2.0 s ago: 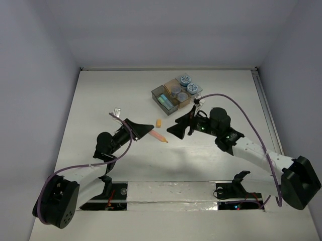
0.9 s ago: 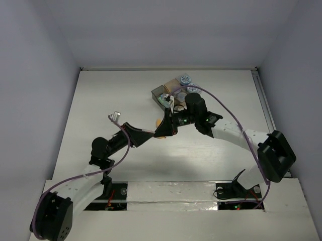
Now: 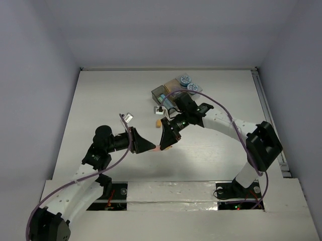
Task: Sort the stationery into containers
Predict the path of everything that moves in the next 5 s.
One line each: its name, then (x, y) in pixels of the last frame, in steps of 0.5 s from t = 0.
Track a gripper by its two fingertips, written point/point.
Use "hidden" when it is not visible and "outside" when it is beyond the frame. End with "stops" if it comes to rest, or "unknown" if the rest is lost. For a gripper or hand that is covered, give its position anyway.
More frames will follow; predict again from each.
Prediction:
orange highlighter: (159, 148) (158, 154) (156, 160) (151, 152) (146, 141) (141, 131) (139, 126) (138, 125) (138, 123) (141, 121) (143, 116)
orange highlighter cap: (158, 123) (158, 123) (158, 123) hidden hidden hidden hidden (172, 148) (173, 151) (171, 151) (171, 148)
left gripper: (156, 147)/(153, 148) (155, 155)/(153, 155) (154, 163)/(152, 161) (151, 156)/(148, 154) (147, 146)/(144, 145) (143, 136)/(140, 136) (142, 132)/(138, 131) (142, 130)/(137, 130) (141, 129)/(137, 128) (144, 126)/(139, 126) (146, 121)/(141, 121)
right gripper: (161, 150)/(160, 145) (159, 155)/(158, 151) (157, 161)/(156, 156) (157, 153)/(157, 149) (156, 142)/(159, 140) (156, 132)/(161, 130) (165, 143)/(170, 141) (171, 156)/(177, 152) (170, 160)/(178, 156) (167, 159)/(176, 156) (168, 154)/(177, 152)

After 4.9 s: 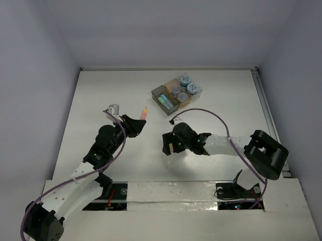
orange highlighter: (143, 116) (142, 116) (143, 121) (148, 119) (151, 118) (149, 114) (149, 113) (149, 112) (150, 110) (151, 108) (154, 108)
orange highlighter cap: (171, 148) hidden (173, 145) hidden hidden (153, 96) (153, 98) (152, 100) (152, 101) (152, 98) (155, 97)
left gripper: (146, 122)/(141, 121) (145, 121)/(141, 121) (147, 126)/(142, 125) (151, 125)/(146, 124) (153, 123)/(148, 122) (152, 119)/(147, 119) (153, 118)/(147, 117) (153, 116)/(147, 116) (153, 115)/(148, 114) (155, 112)/(150, 112) (158, 112)/(152, 112)
right gripper: (167, 155)/(177, 153) (170, 151)/(176, 149) (171, 148)/(176, 146) (167, 102)/(170, 104) (154, 94)/(158, 99) (150, 97)/(154, 100) (149, 98)/(154, 101) (148, 99)/(153, 103) (149, 99)/(153, 103) (149, 97)/(154, 100) (151, 97)/(156, 100)

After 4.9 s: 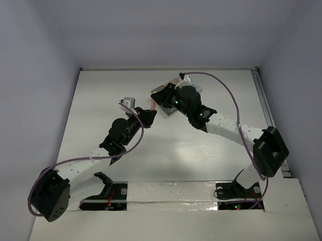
orange highlighter: (153, 106) (155, 110) (158, 109) (159, 105) (155, 93) (158, 90) (164, 94) hidden (167, 102) stops
orange highlighter cap: (154, 96) (157, 99) (161, 99) (162, 96) (156, 84) (156, 83) (162, 87) hidden hidden (161, 96) (161, 96)
left gripper: (157, 111)/(151, 110) (159, 115)/(153, 114) (162, 115)/(156, 113) (162, 111)/(156, 110) (159, 97)/(154, 97) (162, 92)/(157, 93) (168, 95)/(163, 96) (169, 95)/(164, 98) (171, 93)/(164, 96) (161, 82)/(150, 85) (152, 81)/(137, 83)
right gripper: (150, 96)/(155, 99) (153, 100)/(158, 103) (157, 100)/(162, 103) (161, 102)/(166, 105) (175, 104)/(183, 112) (182, 115)/(190, 124) (182, 121)/(191, 130) (182, 121)/(191, 130) (183, 121)/(192, 131) (204, 111)/(211, 126) (220, 105)/(224, 124)

